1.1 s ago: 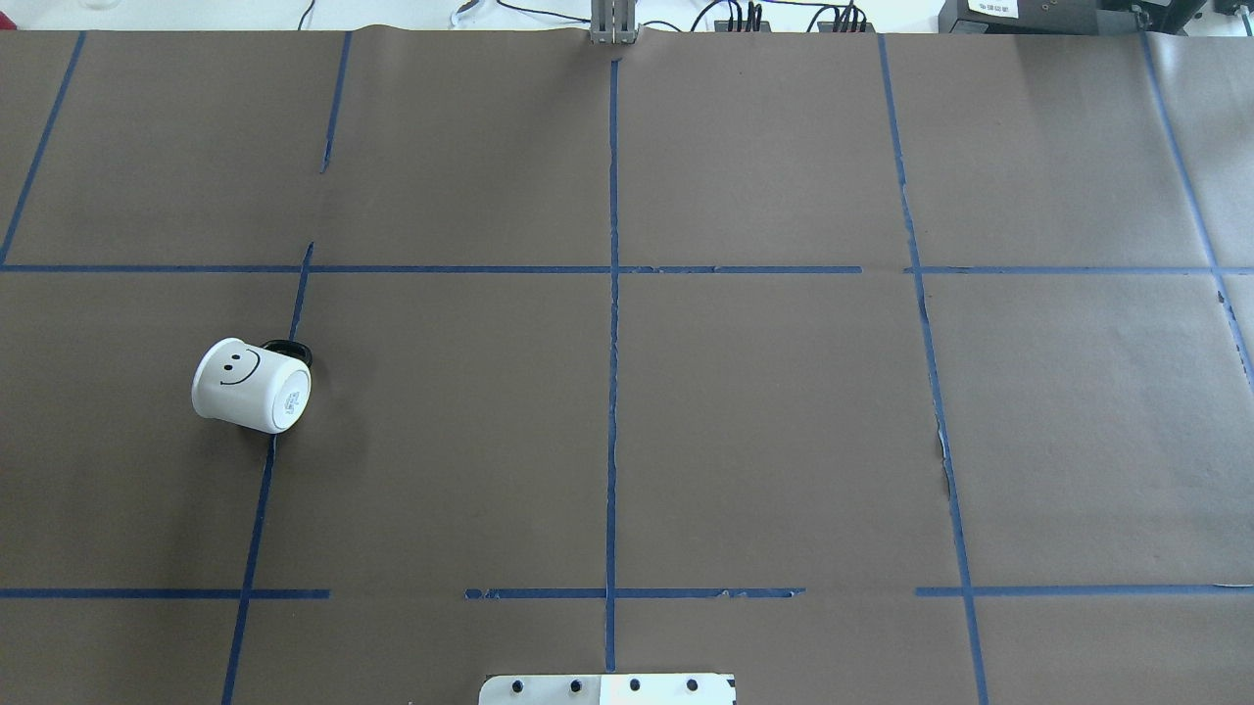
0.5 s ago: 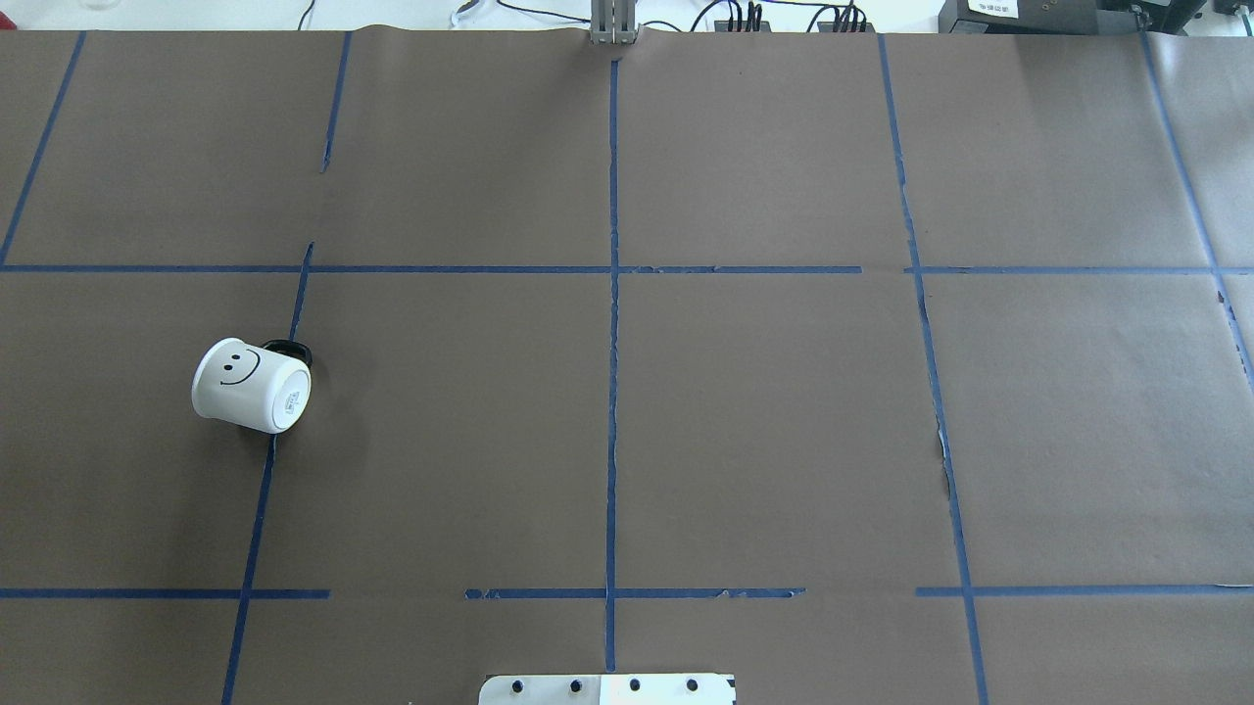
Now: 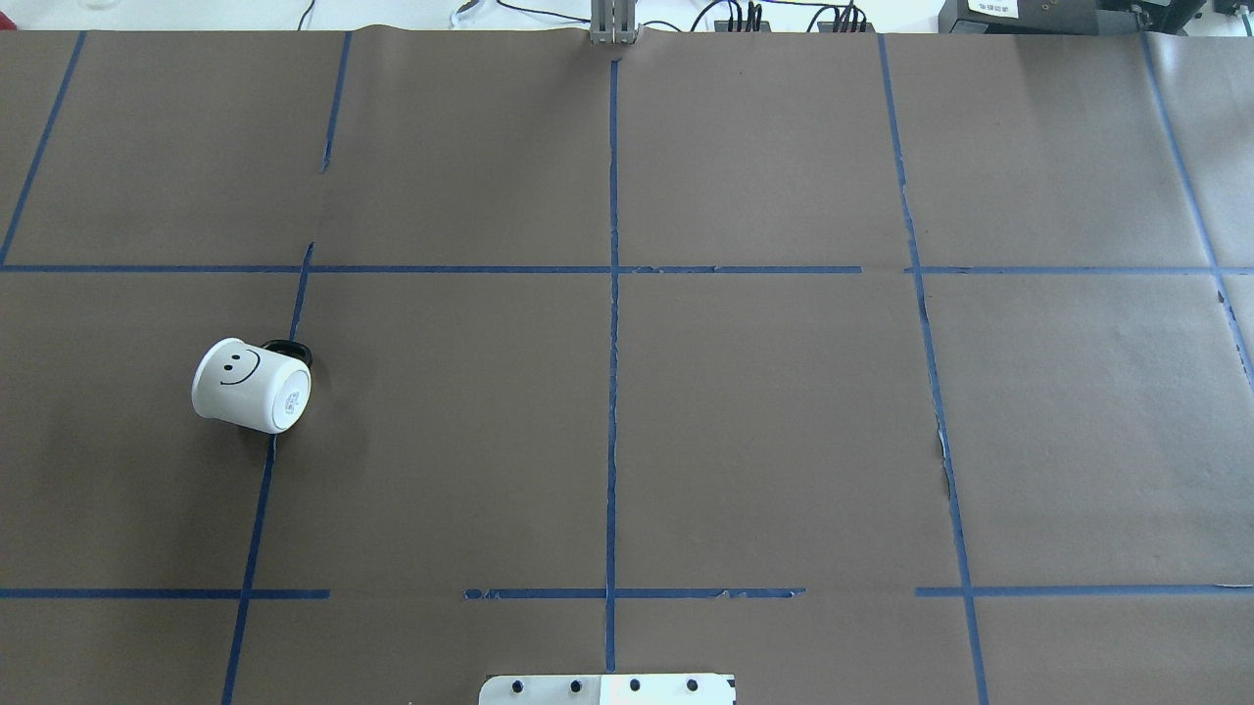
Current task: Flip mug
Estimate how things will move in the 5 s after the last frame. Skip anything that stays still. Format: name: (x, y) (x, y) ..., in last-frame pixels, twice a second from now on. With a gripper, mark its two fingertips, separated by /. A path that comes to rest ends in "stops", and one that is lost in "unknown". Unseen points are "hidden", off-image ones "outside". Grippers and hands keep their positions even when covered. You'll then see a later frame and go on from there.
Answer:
white smiley mug with black handle: (253, 386) (253, 386) (253, 386) (253, 386) (253, 386) (257, 388) (268, 395) (317, 404) (380, 377) (446, 344) (508, 334)
robot's left gripper: outside outside (76, 330)/(131, 336) (135, 352)/(174, 360) (156, 357)/(186, 360) (218, 369)/(247, 368) (264, 400)/(284, 398) (327, 407)/(334, 404) (384, 358)/(385, 357) (452, 327)/(454, 325) (571, 298)/(574, 296)

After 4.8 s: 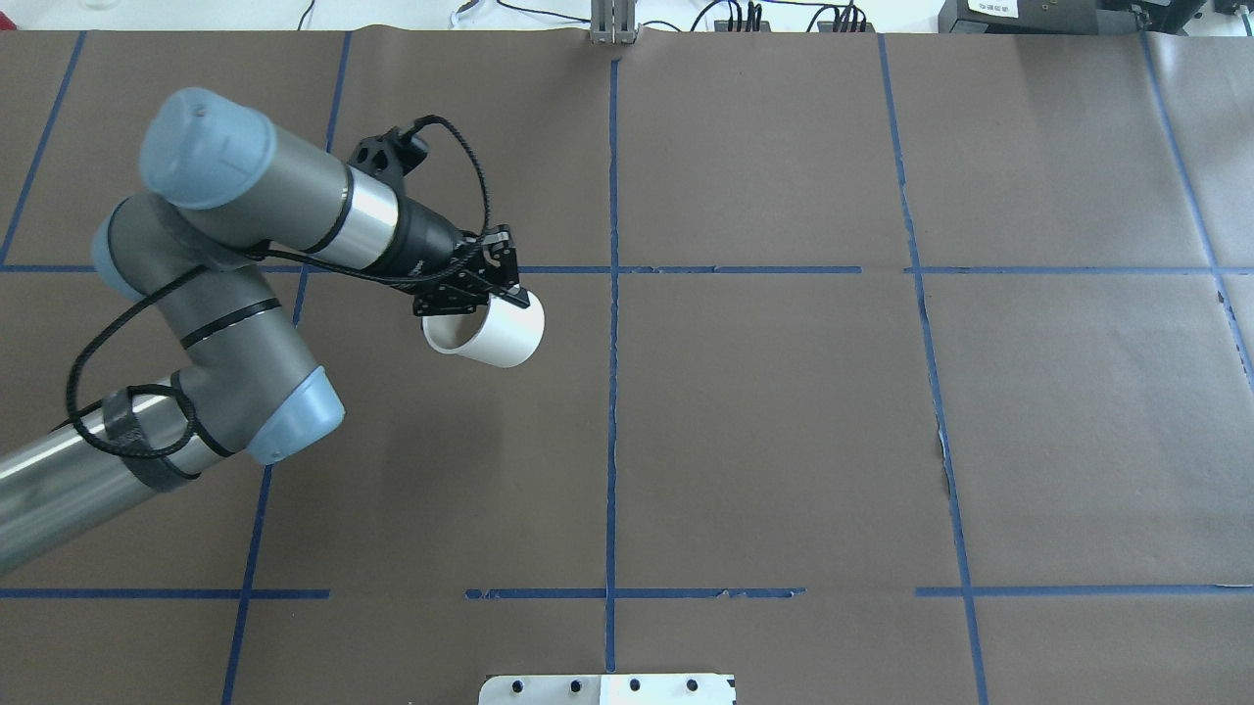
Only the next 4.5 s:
white smiley mug with black handle: (484, 325) (542, 348) (597, 368) stops
robot's left gripper: (522, 303)/(525, 301) (617, 317)/(621, 316) (632, 366)/(637, 366) (598, 347)/(665, 342) (393, 227)/(475, 234) outside/(63, 190) outside outside outside outside

